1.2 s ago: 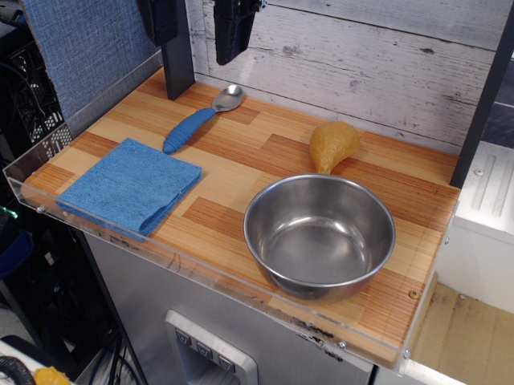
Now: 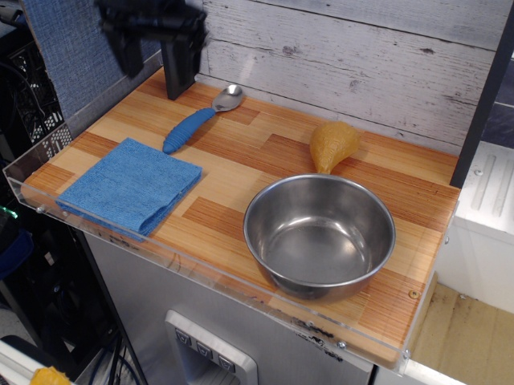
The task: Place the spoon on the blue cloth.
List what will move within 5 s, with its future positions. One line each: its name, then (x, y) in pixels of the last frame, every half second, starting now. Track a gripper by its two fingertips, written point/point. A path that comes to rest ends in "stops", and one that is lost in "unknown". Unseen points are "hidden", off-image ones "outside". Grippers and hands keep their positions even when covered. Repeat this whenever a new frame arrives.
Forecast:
blue-handled metal spoon: (202, 118) (202, 118) (201, 118) (197, 117) (195, 118) (192, 86) (188, 77) (164, 110) (133, 136) (128, 156) (132, 164)
black robot gripper: (133, 75)/(186, 83) (146, 101)/(189, 111) (154, 120)/(195, 128) (164, 130)/(196, 137) (170, 131)/(196, 138) (167, 102)/(192, 110) (161, 94)/(187, 103) (136, 125)/(163, 135) (106, 150)/(133, 160) (102, 167)/(128, 178) (102, 167)/(136, 178)

